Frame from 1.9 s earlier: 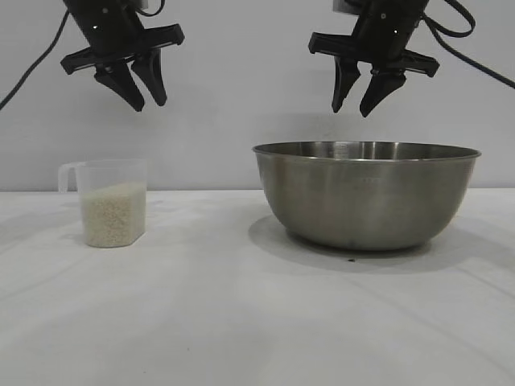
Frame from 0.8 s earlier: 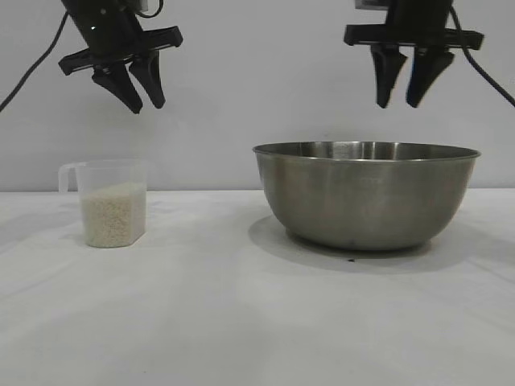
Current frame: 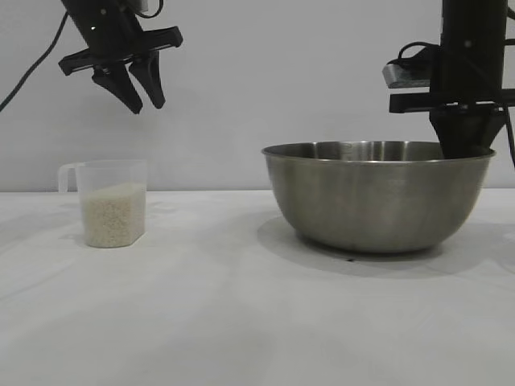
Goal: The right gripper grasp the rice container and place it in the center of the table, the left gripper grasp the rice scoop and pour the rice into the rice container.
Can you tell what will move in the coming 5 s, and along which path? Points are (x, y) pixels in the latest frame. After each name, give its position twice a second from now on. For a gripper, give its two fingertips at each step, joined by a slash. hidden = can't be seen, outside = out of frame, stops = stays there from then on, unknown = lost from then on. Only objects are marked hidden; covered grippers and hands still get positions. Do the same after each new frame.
stainless steel bowl: (377, 195) (292, 209) stops
left gripper: (137, 113)/(160, 108) (137, 113)/(159, 109) (137, 113)/(159, 109) (129, 105)/(152, 101) (122, 100)/(145, 96) (104, 80)/(128, 77) (65, 82)/(94, 82) (34, 129)/(44, 131) (41, 195)/(40, 210) (69, 219)/(69, 230) (89, 204)/(98, 211)
right gripper: (462, 170)/(472, 169) (387, 180)/(396, 178) (346, 69)/(374, 72) outside outside outside outside outside outside outside outside

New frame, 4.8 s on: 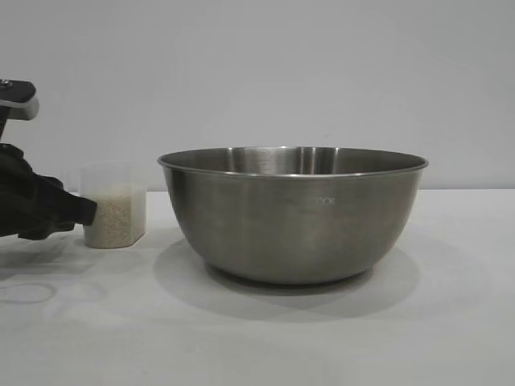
clear plastic measuring cup: (110, 202) (110, 202) (109, 201) (113, 172) (158, 96) (220, 77) (241, 112) (242, 100) (219, 76) (149, 107) (95, 190)
left gripper: (85, 206)/(95, 213) (96, 201)/(104, 206) (107, 190)/(113, 193) (117, 143)/(124, 152) (155, 57)/(159, 74) (239, 24)/(233, 31) (289, 65)/(284, 76) (291, 52)/(284, 65) (248, 32)/(242, 42) (151, 86)/(154, 91) (95, 165)/(99, 169)

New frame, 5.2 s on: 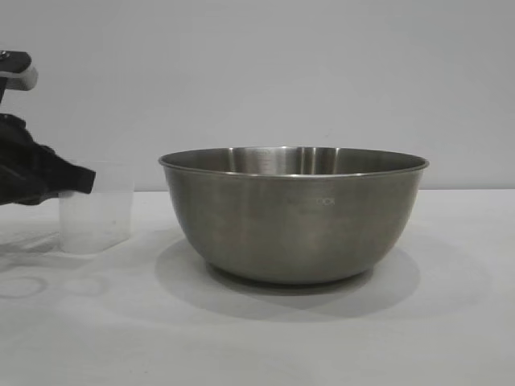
left gripper: (88, 177)/(93, 182) (26, 201)/(38, 208) outside outside outside outside outside outside outside outside outside

